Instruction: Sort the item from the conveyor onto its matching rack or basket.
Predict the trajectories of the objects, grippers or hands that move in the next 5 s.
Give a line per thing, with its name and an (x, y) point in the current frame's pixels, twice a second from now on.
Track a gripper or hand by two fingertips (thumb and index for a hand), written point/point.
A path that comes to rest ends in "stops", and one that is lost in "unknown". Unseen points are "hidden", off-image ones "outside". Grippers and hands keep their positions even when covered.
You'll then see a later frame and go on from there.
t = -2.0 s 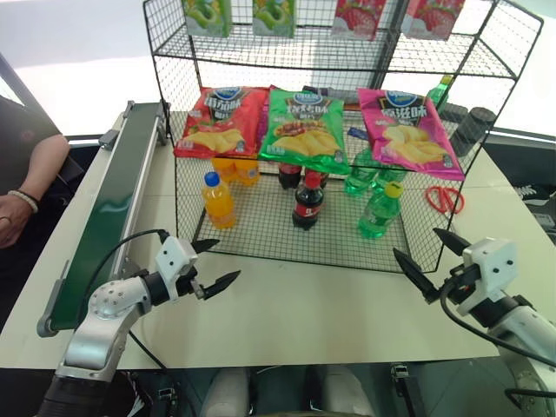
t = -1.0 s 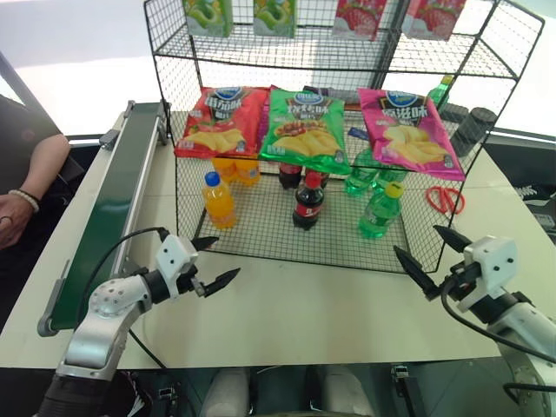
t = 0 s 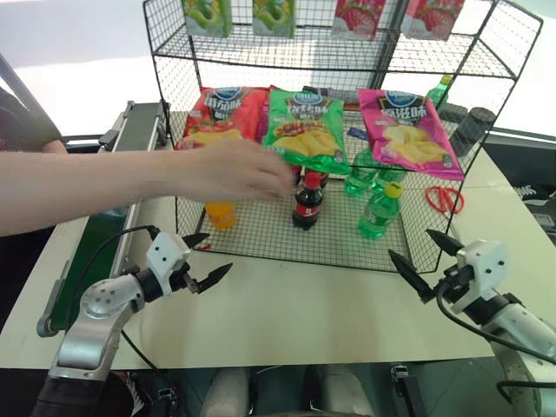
green soda bottle with yellow cap: (381, 211) (381, 211) (367, 214) (179, 126) (92, 85) (126, 88) (127, 95) (121, 108) (115, 122) (108, 137) (99, 156)
left gripper: (210, 235)/(233, 263) (211, 230)/(234, 259) (212, 229)/(235, 257) (209, 229)/(233, 256) (160, 227)/(194, 242) (90, 225)/(136, 221) (76, 224)/(123, 216) (72, 228)/(121, 217) (79, 227)/(129, 219) (77, 228)/(125, 220) (74, 228)/(122, 220)
right gripper: (388, 249)/(426, 229) (392, 259)/(427, 240) (389, 259)/(425, 239) (382, 250)/(416, 230) (360, 244)/(393, 222) (334, 240)/(364, 216) (306, 266)/(333, 235) (290, 286)/(314, 251) (284, 291)/(306, 252) (281, 294)/(301, 254) (279, 294)/(298, 254)
hand on the left: outside outside outside (30, 223)/(46, 238) (25, 222)/(42, 241) (24, 221)/(42, 238) (3, 211)/(10, 240) outside outside outside outside
hand on the right: (278, 167)/(295, 178) (383, 174)/(397, 197) (381, 178)/(394, 193) (152, 55)/(174, 56) (64, 25)/(86, 23) (113, 56)/(127, 57) outside outside outside outside outside

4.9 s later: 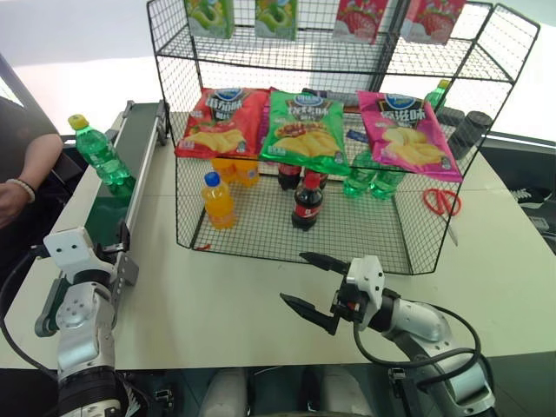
green soda bottle with yellow cap: (102, 152) (91, 174) (79, 199) (72, 216) (88, 190) (194, 202) (283, 227) (302, 234) (320, 228) (376, 224) (389, 219)
left gripper: (75, 228)/(122, 220) (71, 229)/(119, 221) (70, 228)/(115, 220) (66, 227)/(106, 219) (80, 202)/(123, 196) (187, 207)/(220, 221) (277, 223)/(298, 252) (298, 228)/(313, 261) (286, 228)/(300, 264) (278, 225)/(293, 262) (282, 226)/(297, 265)
right gripper: (280, 294)/(299, 254) (278, 294)/(296, 254) (277, 293)/(295, 253) (276, 295)/(294, 255) (277, 299)/(294, 259) (284, 274)/(306, 239) (285, 253)/(311, 222) (286, 251)/(314, 224) (301, 238)/(330, 218) (358, 223)/(391, 218) (370, 215)/(406, 215)

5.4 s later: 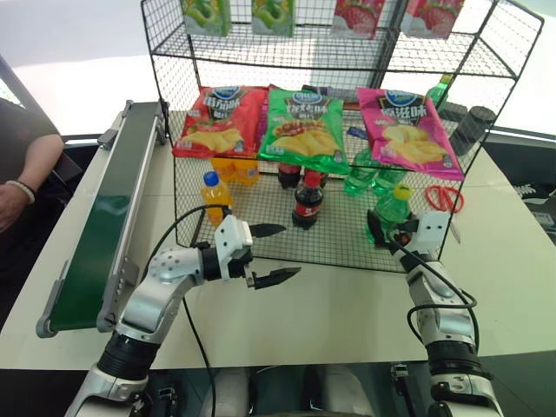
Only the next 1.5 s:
left gripper: (287, 228)/(301, 268) (269, 231)/(284, 267) (245, 234)/(260, 267) (235, 237)/(250, 270)
right gripper: (368, 209)/(407, 211) (382, 233)/(422, 228) (397, 263)/(438, 248) (405, 275)/(446, 257)

